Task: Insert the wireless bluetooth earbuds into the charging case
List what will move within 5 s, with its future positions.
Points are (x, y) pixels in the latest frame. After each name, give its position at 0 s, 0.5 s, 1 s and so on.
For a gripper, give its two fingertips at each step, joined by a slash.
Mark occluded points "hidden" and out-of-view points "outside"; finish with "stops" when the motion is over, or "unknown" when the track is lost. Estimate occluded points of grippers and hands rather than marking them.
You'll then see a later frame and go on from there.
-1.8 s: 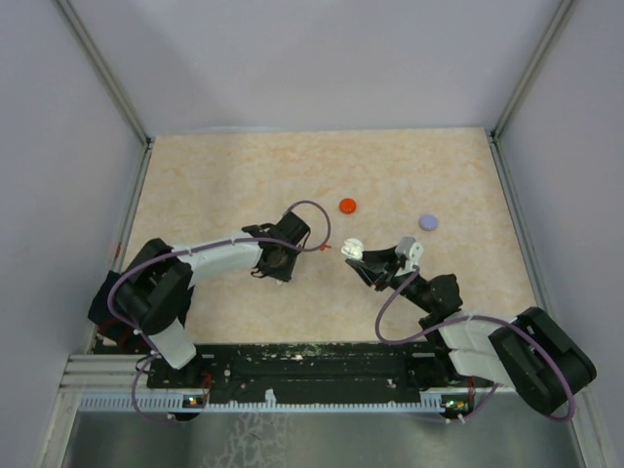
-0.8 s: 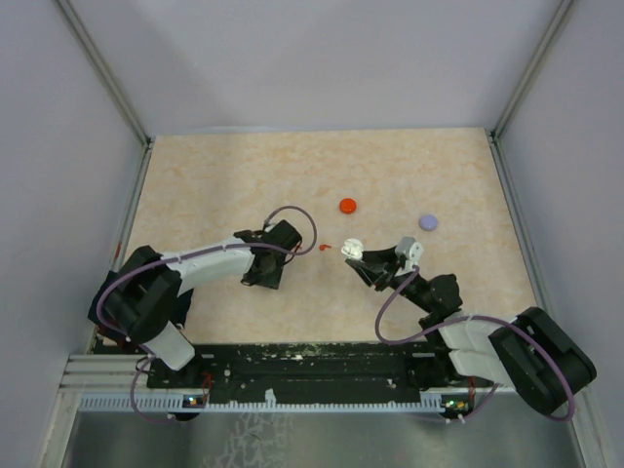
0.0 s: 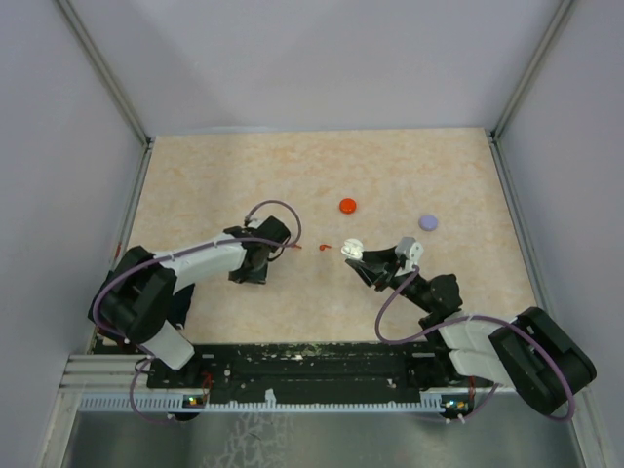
robot's left gripper: (237, 279)/(253, 280) (246, 277)/(259, 275) (249, 275)/(257, 274) (254, 273)/(262, 272) (259, 273)/(267, 272) (267, 271)/(276, 271) (266, 269)/(274, 269) (266, 273)/(272, 274) (268, 274)/(272, 274) (274, 262)/(278, 262) (298, 240)/(301, 240)

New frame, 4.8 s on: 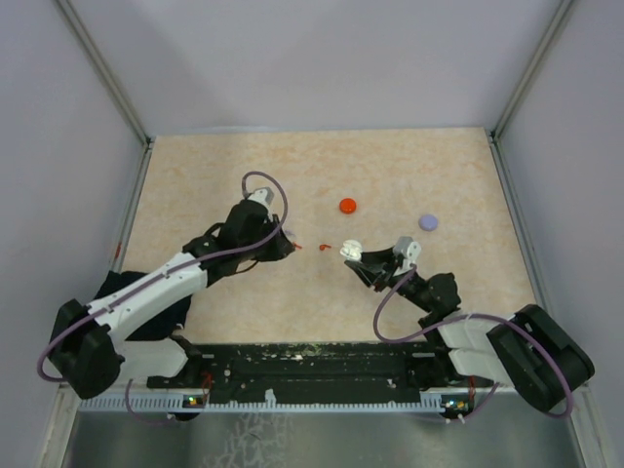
robot's left gripper: (290, 248)/(293, 248) (323, 242)/(325, 242) (352, 249)/(354, 250) (351, 251)/(353, 251) (352, 246)/(354, 246) (353, 246)/(355, 246) (353, 248)/(355, 248) (350, 249)/(352, 248) stops

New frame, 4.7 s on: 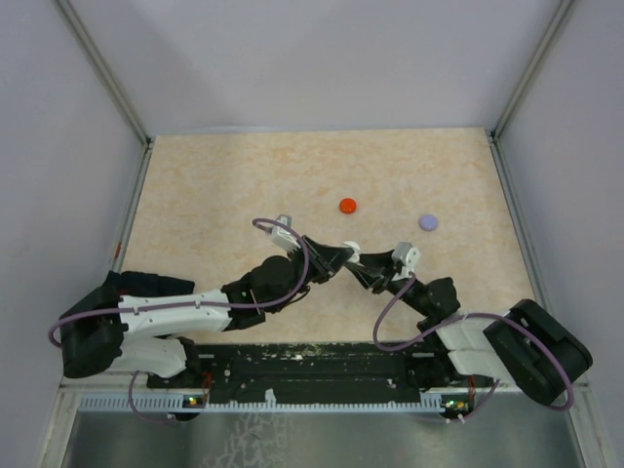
robot's left gripper: (350, 251)/(351, 250) (346, 254)/(350, 252) (346, 254)/(352, 252) (348, 262)/(355, 260) (340, 263)/(358, 264) (344, 254)/(362, 259) (353, 259)/(368, 266) (362, 261)/(376, 268) (359, 260)/(375, 268) (335, 241)/(354, 251) (314, 226)/(330, 235)

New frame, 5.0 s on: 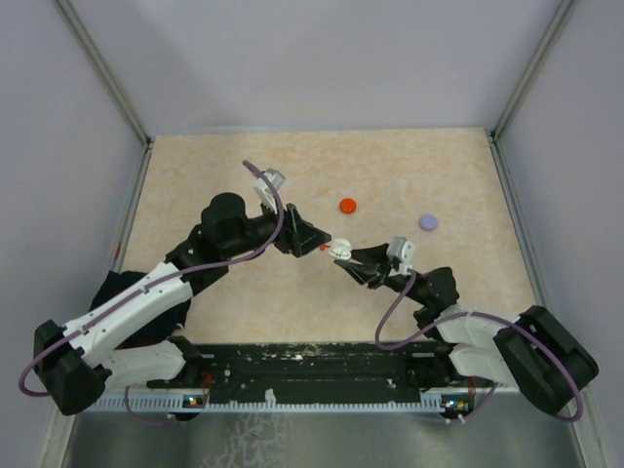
white charging case: (340, 249) (335, 251) (332, 252) (346, 251) (385, 255) (409, 258) (414, 262) stops
robot's left gripper: (314, 226)/(330, 236) (328, 238)/(339, 248) (330, 242)/(336, 253) (279, 212)/(303, 221) (229, 214)/(260, 220) (210, 220)/(242, 223) (209, 219)/(239, 221) (207, 219)/(238, 220) stops
robot's right gripper: (335, 258)/(338, 251) (325, 257)/(327, 249) (322, 259)/(324, 251) (335, 253)/(339, 249) (383, 260)/(388, 261) (406, 264)/(411, 268) (405, 261)/(422, 273) (390, 243)/(414, 248) (354, 217)/(379, 215) (337, 206)/(359, 202) (337, 208)/(355, 204)

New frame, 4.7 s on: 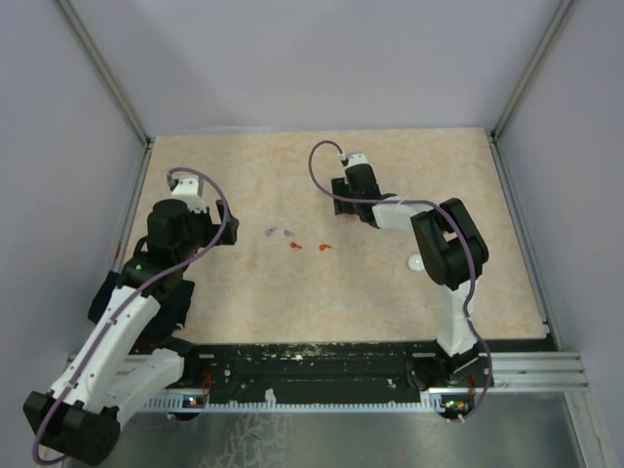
orange charging case: hidden hidden hidden hidden (318, 233) (303, 240) (298, 241) (296, 241) (296, 239) (302, 236) (310, 240)
robot's left gripper: (202, 221)/(235, 220) (205, 221)/(237, 222) (221, 224)/(251, 227) (250, 229)/(272, 235) (274, 228)/(286, 233) (288, 236)/(296, 239) (294, 238)/(299, 241) (297, 239)/(300, 240) (297, 237)/(299, 239) (296, 230)/(298, 234) (309, 236)/(310, 241)
robot's right gripper: (336, 206)/(356, 202) (339, 208)/(354, 204) (338, 217)/(352, 210) (328, 231)/(340, 217) (310, 245)/(317, 227) (299, 249)/(303, 228) (294, 252)/(297, 232) (291, 253)/(294, 233) (293, 253)/(301, 223) (309, 257)/(318, 229) (313, 260)/(318, 238)

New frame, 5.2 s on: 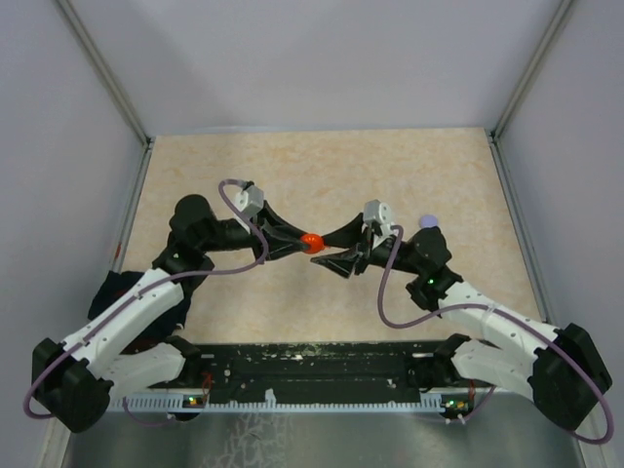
orange charging case: (312, 243) (311, 246) (310, 249) (310, 253) (310, 254) (309, 253) (311, 258) (326, 258) (336, 255) (342, 253) (342, 253)
robot's left gripper: (309, 239)/(310, 245) (309, 242)/(309, 249) (307, 242)/(307, 249) (307, 234)/(307, 257) (308, 235)/(309, 260) (304, 230)/(307, 251) (301, 224)/(306, 245) (296, 218)/(306, 235) (287, 231)/(303, 233) (288, 241)/(303, 239) (289, 244)/(298, 243)
robot's right gripper: (311, 257)/(314, 241) (308, 254)/(309, 246) (308, 255)/(308, 246) (309, 260)/(309, 252) (309, 260)/(309, 252) (308, 262)/(309, 254) (311, 269)/(311, 261) (326, 266)/(328, 257) (339, 264)/(343, 257) stops

